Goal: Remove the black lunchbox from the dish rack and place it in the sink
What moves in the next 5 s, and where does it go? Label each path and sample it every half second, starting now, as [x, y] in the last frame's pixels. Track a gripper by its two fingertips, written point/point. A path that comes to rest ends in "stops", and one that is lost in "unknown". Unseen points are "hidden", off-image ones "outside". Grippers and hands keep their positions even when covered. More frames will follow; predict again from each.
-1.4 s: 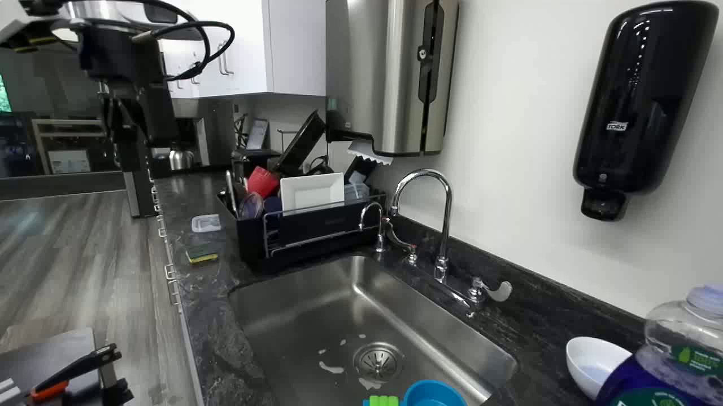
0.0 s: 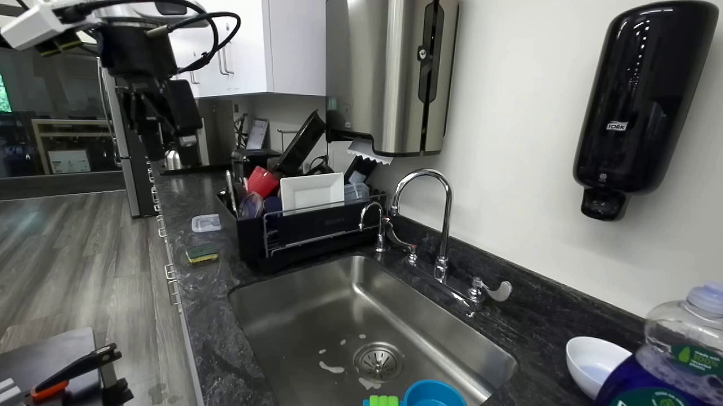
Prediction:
gripper: [194, 162]/[162, 160] [223, 166]/[190, 163] [240, 162]/[207, 161] [252, 159]/[221, 158] [258, 155]/[232, 152] [268, 155]/[244, 151] [273, 156]/[250, 152] [273, 155]/[250, 152] [286, 160]/[263, 155] [300, 148]/[278, 143] [303, 149]/[283, 143]

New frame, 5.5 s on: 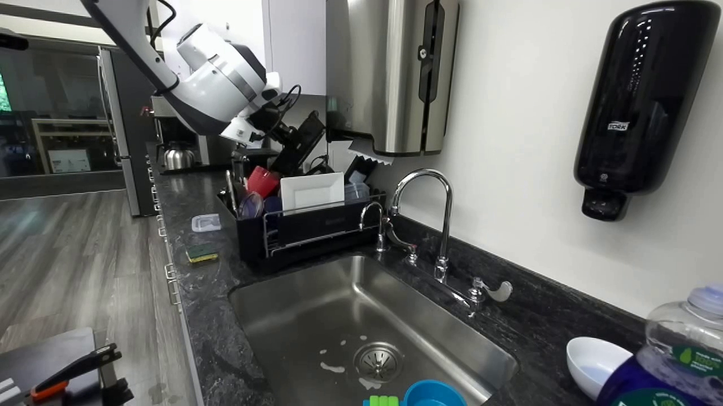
black lunchbox: [299, 147] [298, 153] [297, 153] [297, 146] [297, 139] [297, 133] [298, 122] [301, 123] [308, 126] [316, 130] [323, 139]
gripper: [301, 152]/[292, 150] [296, 149]/[295, 148] [296, 147]/[295, 146] [291, 135]/[290, 135] [293, 128]/[292, 127] [293, 123]/[292, 123] [294, 111]/[293, 111] [298, 112]/[297, 112] [304, 108]/[303, 108] [312, 110]/[311, 110] [320, 123]/[318, 122]

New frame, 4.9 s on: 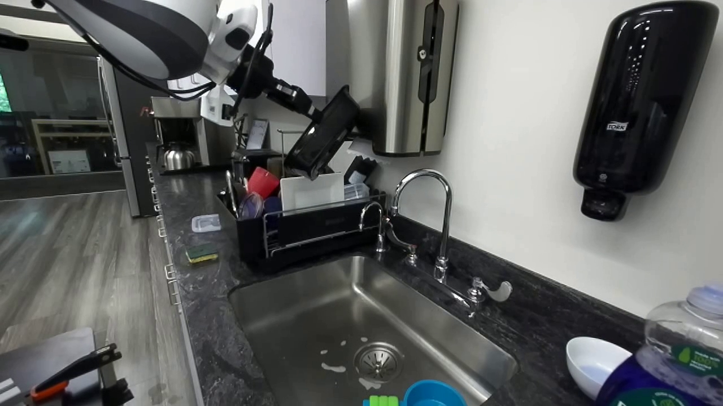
black lunchbox: [323, 133] [323, 177] [323, 221] [301, 253] [289, 272] [290, 286] [295, 297] [301, 309] [308, 323] [317, 328] [323, 333]
gripper: [318, 119]/[317, 119] [324, 157]/[323, 157] [319, 200]/[318, 199] [303, 233]/[302, 232] [292, 253]/[292, 252] [290, 275]/[290, 274] [297, 291]/[297, 290] [306, 291]/[306, 290] [317, 306]/[317, 305] [327, 309]/[327, 308] [335, 314]/[335, 313]

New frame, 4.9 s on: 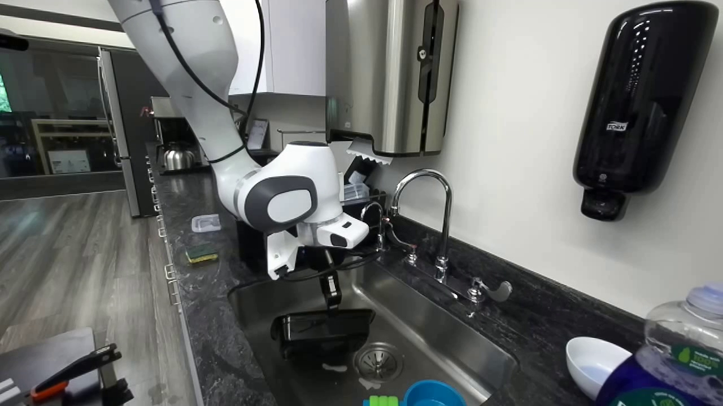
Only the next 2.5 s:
black lunchbox: [323, 332] [325, 344] [327, 357] [329, 365] stops
gripper: [335, 313]/[334, 312] [334, 323]/[333, 321] [333, 332]/[328, 316] [333, 328]/[324, 304] [321, 278]/[309, 260] [314, 241]/[299, 226]

